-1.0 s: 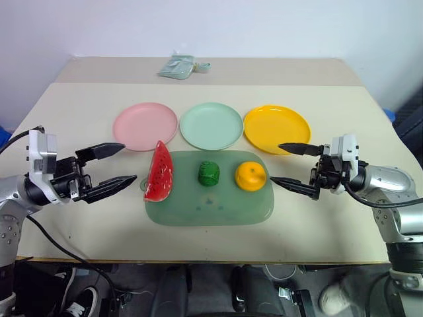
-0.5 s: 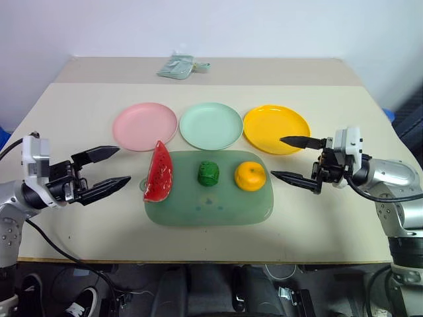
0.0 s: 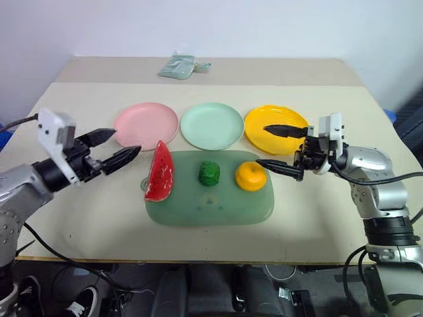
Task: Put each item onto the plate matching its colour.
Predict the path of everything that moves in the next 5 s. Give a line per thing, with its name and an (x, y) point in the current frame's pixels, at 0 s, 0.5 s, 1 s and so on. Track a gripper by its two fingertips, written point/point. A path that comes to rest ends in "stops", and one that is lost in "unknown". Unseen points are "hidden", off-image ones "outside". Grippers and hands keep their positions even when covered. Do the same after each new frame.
red watermelon slice: (159, 173) (159, 173) (159, 172) (161, 170) (161, 169) (156, 153) (143, 118) (149, 115) stops
left gripper: (116, 131)/(141, 147) (133, 143)/(163, 148) (141, 155)/(167, 157) (152, 162)/(164, 163) (152, 160)/(162, 160) (145, 145)/(154, 145) (132, 110)/(141, 110) (139, 107)/(147, 108) (133, 89)/(160, 96) (186, 144)/(194, 172) (204, 156)/(209, 185)
right gripper: (263, 128)/(255, 160) (260, 135)/(254, 166) (259, 137)/(252, 169) (258, 138)/(251, 171) (258, 136)/(251, 168) (256, 128)/(248, 160) (252, 110)/(239, 141) (251, 114)/(237, 143) (252, 115)/(237, 145) (262, 141)/(258, 175) (260, 137)/(254, 171)

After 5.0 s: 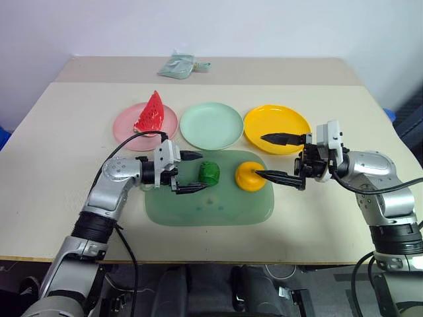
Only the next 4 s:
green toy vegetable: (209, 174) (215, 175) (207, 145) (207, 114) (212, 112) stops
orange fruit: (251, 176) (251, 176) (251, 176) (251, 176) (251, 176) (248, 176) (251, 158) (259, 113) (267, 126)
left gripper: (204, 156)/(209, 185) (209, 171)/(214, 188) (200, 145)/(208, 158) (198, 117)/(211, 125) (192, 116)/(214, 119) (189, 134)/(198, 160) (178, 148)/(184, 177) (172, 138)/(182, 168) (174, 137)/(185, 165)
right gripper: (260, 137)/(254, 171) (260, 133)/(253, 166) (260, 131)/(252, 165) (261, 106)/(244, 135) (262, 112)/(245, 141) (251, 144)/(243, 173) (251, 141)/(242, 166) (266, 100)/(248, 118) (271, 101)/(251, 118)

